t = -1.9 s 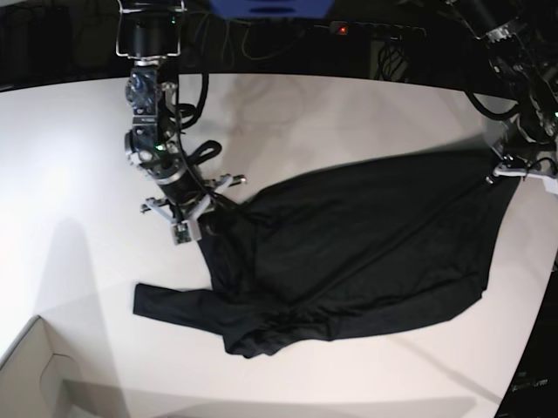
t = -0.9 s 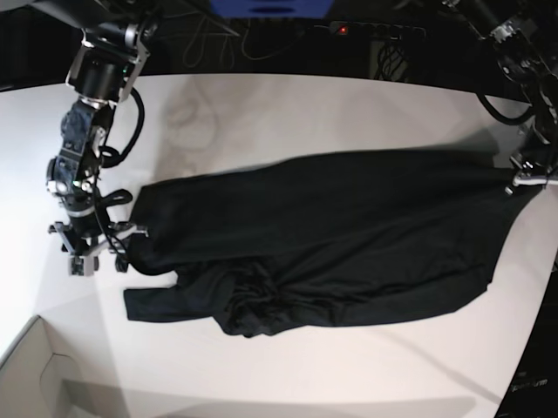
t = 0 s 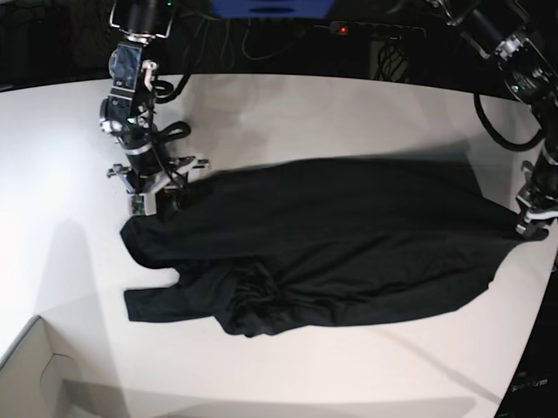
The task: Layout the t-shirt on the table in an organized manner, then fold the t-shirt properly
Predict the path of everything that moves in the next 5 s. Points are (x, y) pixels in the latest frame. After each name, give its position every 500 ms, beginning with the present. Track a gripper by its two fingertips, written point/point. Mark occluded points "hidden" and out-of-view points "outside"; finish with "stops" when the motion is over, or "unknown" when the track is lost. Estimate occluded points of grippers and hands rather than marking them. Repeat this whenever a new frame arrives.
black long-sleeved t-shirt: (318, 244) (336, 262) (336, 266) (331, 268) (331, 268) (331, 267) (330, 260) (331, 257) stops
robot's left gripper: (525, 234)/(525, 235) (538, 286)/(537, 287) (502, 279)/(502, 280) (487, 271)/(479, 282) (459, 191)/(452, 201) (438, 202)/(434, 207) (493, 191)/(492, 192) (539, 153)/(538, 154) (556, 139)/(556, 140) (555, 141)/(555, 142) (556, 153)/(556, 154)
robot's right gripper: (180, 203)/(165, 203) (142, 298)/(139, 298) (160, 304)/(143, 304) (141, 272)/(112, 274) (155, 224)/(125, 227) (158, 201)/(128, 204) (188, 192)/(157, 196) (265, 175)/(234, 186) (275, 203)/(245, 214) (220, 233)/(192, 234) (237, 243)/(209, 245)

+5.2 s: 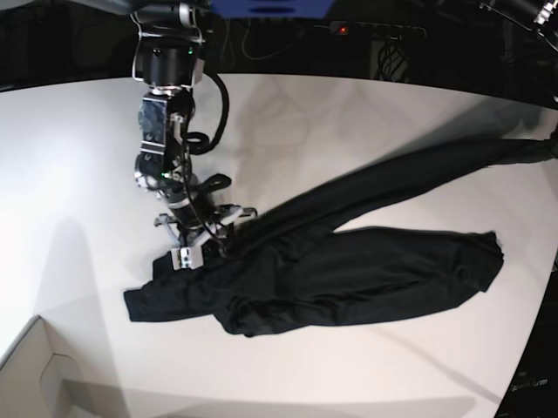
black long-sleeved t-shirt: (331, 254) (330, 251) (318, 242) (318, 242) (318, 242) (316, 240) (309, 231) (305, 219) (303, 214) (301, 210) (301, 209)
robot's left gripper: (556, 154)/(556, 155) outside outside (556, 160)/(556, 161) (556, 160)/(556, 161) (552, 159)/(552, 160) (551, 159)/(551, 160) (539, 149)/(539, 151) (529, 141)/(529, 142) (530, 138)/(530, 141) (542, 148)/(542, 149)
robot's right gripper: (229, 251)/(220, 251) (192, 235)/(191, 235) (182, 185)/(181, 186) (214, 194)/(183, 198) (218, 201)/(186, 205) (204, 201)/(202, 201) (183, 160)/(181, 160) (166, 133)/(165, 134) (165, 119)/(163, 119) stops

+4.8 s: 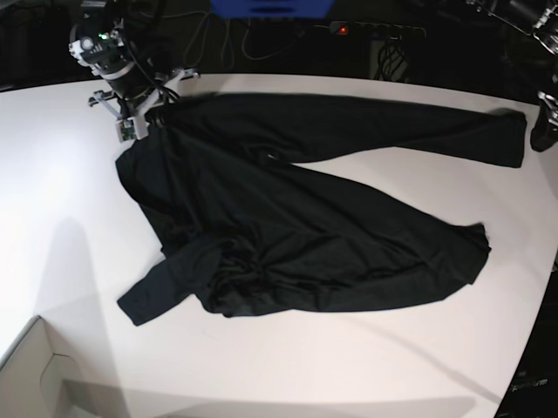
black long-sleeved t-shirt: (301, 209) (301, 209) (301, 209) (301, 209) (301, 209) (301, 209) (311, 203) (314, 200) stops
robot's left gripper: (538, 148)/(538, 148) (539, 149)/(539, 152) (528, 237)/(524, 256) (489, 264)/(470, 277) (481, 272)/(462, 284) (473, 282)/(472, 282) (512, 214)/(511, 215) (525, 179)/(524, 179) (519, 182)/(518, 183) (518, 168)/(510, 184) (535, 212)/(527, 228)
robot's right gripper: (165, 121)/(163, 121) (165, 121)/(164, 121) (165, 121)/(164, 121) (165, 120)/(163, 120) (165, 123)/(163, 123) (165, 124)/(163, 125) (165, 123)/(163, 124) (165, 123)/(164, 123) (163, 116)/(161, 116) (163, 115)/(161, 116) (136, 127)/(120, 129)

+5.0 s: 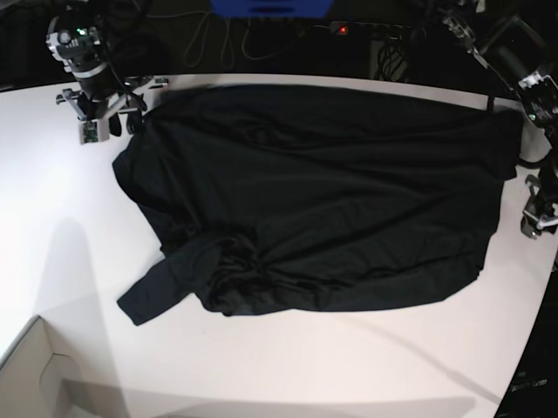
robot's left gripper: (535, 219)/(527, 235) (496, 269)/(481, 281) (483, 256)/(467, 267) (472, 267)/(456, 276) (475, 266)/(459, 275) (473, 258)/(457, 268) (465, 266)/(464, 266) (471, 298)/(471, 298) (471, 287)/(471, 287) (484, 265)/(470, 272) (468, 233)/(454, 239)
robot's right gripper: (135, 128)/(118, 129) (133, 127)/(116, 128) (131, 134)/(115, 135) (132, 135)/(115, 136) (132, 134)/(115, 135) (131, 133)/(115, 134) (131, 133)/(115, 134) (131, 132)/(115, 133) (131, 133)/(115, 134) (135, 192)/(109, 193) (163, 213)/(139, 215)

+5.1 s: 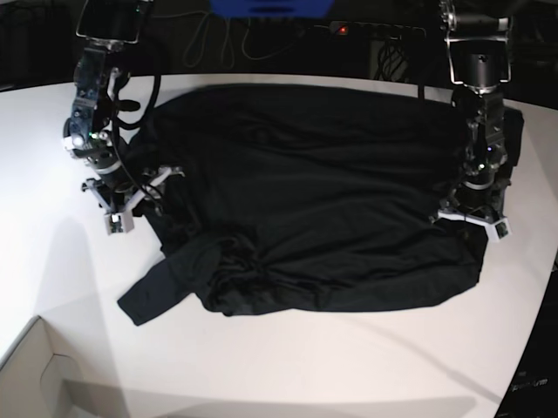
black long-sleeved t-shirt: (314, 198) (315, 194) (316, 191) (318, 188) stops
robot's left gripper: (470, 230)/(456, 237) (478, 218)/(468, 222) (493, 205)/(484, 210) (511, 217)/(503, 223) (520, 258)/(503, 270) (496, 260)/(480, 272) (488, 257)/(474, 268) (474, 263)/(473, 263) (480, 267)/(479, 268) (483, 240)/(482, 241) (509, 240)/(493, 249)
robot's right gripper: (163, 210)/(140, 212) (141, 202)/(140, 202) (132, 182)/(131, 183) (131, 168)/(130, 169) (136, 167)/(125, 169) stops

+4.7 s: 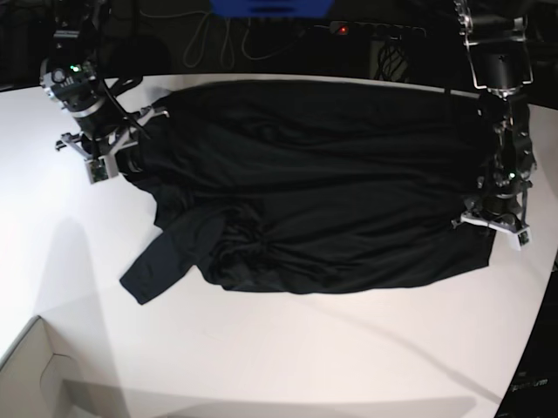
robot's left gripper: (485, 231)/(476, 235) (505, 239)/(490, 248) (483, 235)/(466, 242) (482, 234)/(467, 241) (494, 236)/(480, 245) (487, 228)/(474, 237) (492, 236)/(478, 245) (491, 237)/(478, 246) (485, 242)/(484, 242) (491, 237)/(479, 245) (485, 237)/(473, 245)

